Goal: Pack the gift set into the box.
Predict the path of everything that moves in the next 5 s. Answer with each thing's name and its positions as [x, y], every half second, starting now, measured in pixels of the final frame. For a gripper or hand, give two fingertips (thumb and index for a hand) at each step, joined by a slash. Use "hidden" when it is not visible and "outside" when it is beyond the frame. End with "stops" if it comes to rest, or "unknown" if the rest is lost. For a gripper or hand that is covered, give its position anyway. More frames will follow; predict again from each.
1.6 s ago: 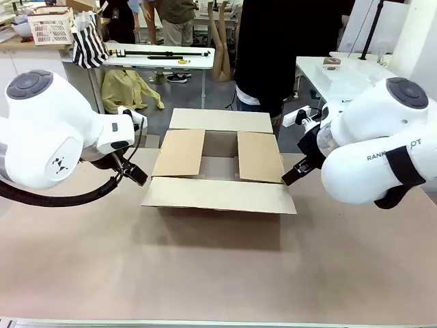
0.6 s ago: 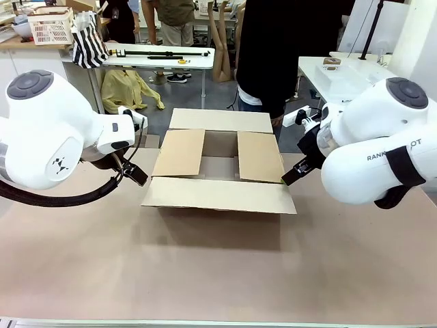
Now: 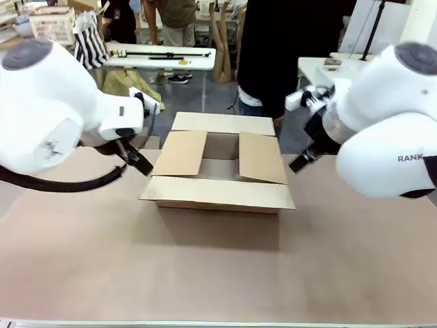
white marker with black cap: hidden hidden hidden [353, 100] [352, 99] [355, 82] [349, 69] [336, 78] [333, 79] stops
hand on the left: [283, 122]/[278, 129] [314, 98]/[310, 105] [345, 74]/[343, 82] [361, 72]/[359, 79] [355, 96]/[352, 101] [358, 77]/[355, 84] [354, 63]/[353, 70] [343, 73]/[340, 79] [328, 84]/[325, 91] [304, 102]/[301, 109] [288, 115]/[284, 122]
robot's left gripper: [148, 173]/[125, 153] [144, 146]/[119, 121] [159, 141]/[147, 128] [69, 63]/[80, 78] [73, 67]/[85, 82] [71, 69]/[82, 84] [178, 89]/[159, 91] [208, 142]/[184, 134] [192, 143]/[165, 136] [217, 148]/[186, 143] [215, 155]/[185, 149]
robot's right gripper: [318, 151]/[293, 168] [332, 120]/[301, 143] [348, 101]/[316, 97] outside outside/[436, 32] outside stops

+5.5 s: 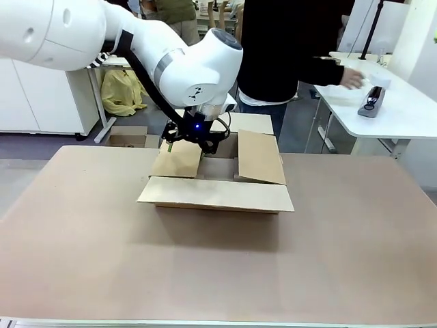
gray pouch with black zipper: [371, 102] [366, 100] [361, 77] [357, 63] [353, 70] [350, 77] [350, 78] [350, 78] hidden hidden hidden
hand on the left: [362, 74]/[364, 83] [370, 93]/[365, 105] [368, 67]/[366, 78] [366, 52]/[368, 60] [362, 58]/[364, 66] [357, 64]/[360, 72] [306, 97]/[304, 104] [270, 114]/[265, 121] [266, 115]/[260, 123] outside outside
robot's left gripper: [201, 161]/[172, 151] [200, 160]/[172, 150] [195, 145]/[166, 134] [178, 127]/[148, 115] [143, 116]/[108, 109] [125, 139]/[90, 141] [138, 150]/[107, 158] [133, 146]/[101, 153] stops
robot's right gripper: outside outside outside outside outside outside outside outside [373, 104]/[348, 78] [310, 143]/[275, 142] [321, 149]/[285, 152]

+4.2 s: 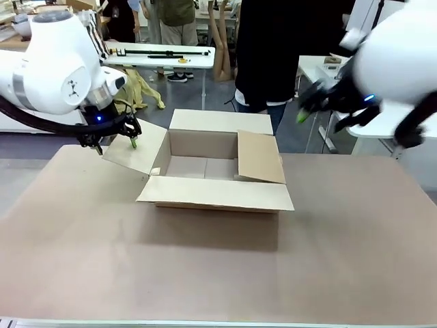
hand on the left: [267, 115]/[262, 123] outside outside outside outside outside outside outside outside outside [318, 83]/[316, 91]
hand on the right: outside outside outside outside [374, 100]/[380, 99] outside outside outside outside outside [302, 64]/[308, 62]
robot's right gripper: [338, 128]/[305, 114] [305, 143]/[270, 143] [319, 151]/[284, 162] [261, 146]/[233, 160] [257, 148]/[229, 160] [274, 139]/[246, 151] [305, 117]/[272, 129] [338, 139]/[299, 144] [345, 171]/[310, 159] stops

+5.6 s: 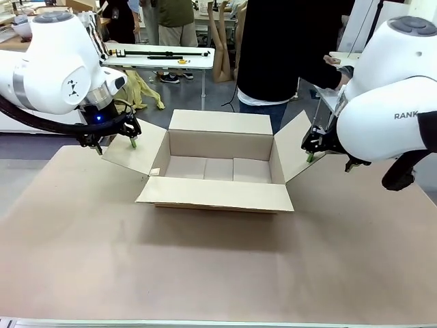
white plastic basket: [339, 80] [316, 77] [281, 77] [251, 79] [234, 100] [224, 132] [217, 159] [217, 161] stops
gray pouch with black zipper: [348, 77] [324, 76] [282, 77] [247, 78] [227, 100] [216, 137] [208, 167] [209, 169] stops
small white case: hidden [310, 71] [266, 70] [232, 70] [214, 89] [206, 121] [200, 147] [200, 149] [201, 152] stops
yellow and black highlighter: hidden hidden hidden [264, 89] [261, 111] [256, 149] [252, 179] hidden hidden hidden hidden
hand on the left: [348, 79]/[344, 88] [311, 78]/[309, 86] [254, 67]/[253, 77] [216, 67]/[213, 78] [195, 87]/[189, 97] [184, 120]/[176, 127] [174, 144]/[165, 150] [167, 139]/[159, 146] [160, 134]/[154, 142] outside outside
hand on the right: [330, 64]/[340, 62] [315, 63]/[320, 64] [300, 65]/[307, 68] [278, 66]/[287, 71] [267, 87]/[277, 93] [265, 121]/[274, 127] [264, 146]/[271, 153] [267, 139]/[273, 144] [270, 131]/[274, 136] [273, 133]/[277, 138] [276, 141]/[280, 146]

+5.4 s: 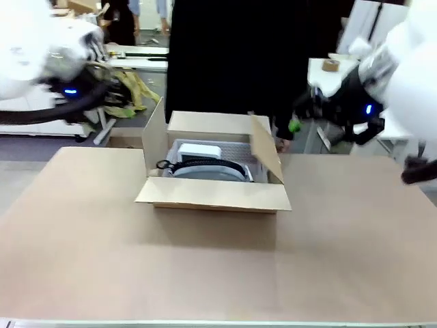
brown cardboard box: [218, 166] [218, 166] [218, 166] [218, 166] [218, 166] [218, 170] [219, 173] [221, 174] [224, 176] [228, 181] [231, 188]
hand on the left: outside [153, 132]/[143, 141] [164, 132]/[158, 139] [172, 135]/[168, 141] [174, 139]/[169, 143] [178, 135]/[152, 147] [153, 138]/[165, 146] [164, 139]/[170, 148] [186, 138]/[173, 150] [199, 141]/[178, 153] [205, 147]/[186, 155]
hand on the right: [278, 147]/[283, 153] [281, 134]/[292, 141] [275, 135]/[280, 142] [270, 139]/[273, 145] [267, 144]/[271, 148] [242, 137]/[257, 147] [232, 134]/[254, 146] [232, 138]/[250, 149] [232, 143]/[246, 152] [237, 147]/[248, 155] [246, 150]/[255, 157]
robot's left gripper: [132, 117]/[98, 127] [96, 95]/[84, 118] [59, 94]/[68, 121] [70, 93]/[72, 119] stops
robot's right gripper: [332, 147]/[295, 129] [403, 92]/[399, 32] outside outside outside stops

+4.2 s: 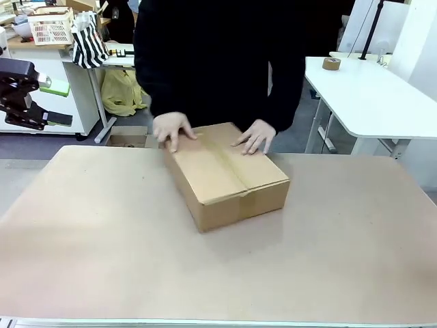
brown cardboard box: [225, 177] [229, 184] [233, 191] [235, 195] stops
hand on the left: [195, 138]/[173, 151] [201, 144]/[181, 154] [207, 149]/[189, 156] [209, 151]/[193, 158] [206, 148]/[193, 157] [209, 147]/[195, 154] stops
hand on the right: [232, 145]/[244, 154] [241, 148]/[251, 156] [249, 152]/[258, 157] [254, 154]/[263, 159] [255, 154]/[263, 159] [251, 150]/[262, 156] [245, 148]/[261, 154] [240, 148]/[261, 154] stops
robot's left gripper: [68, 92]/[71, 119] [68, 92]/[71, 119] [68, 92]/[71, 119] [68, 92]/[71, 119] [68, 92]/[71, 119] [68, 92]/[71, 119] [104, 121]/[106, 123] [146, 132]/[148, 115] [139, 133]/[141, 115] [172, 158]/[174, 131] [188, 185]/[191, 157]
robot's right gripper: outside outside outside outside outside outside [398, 121]/[400, 76] [335, 128]/[336, 119] [333, 134]/[334, 128] [296, 149]/[305, 168] [273, 144]/[280, 169]

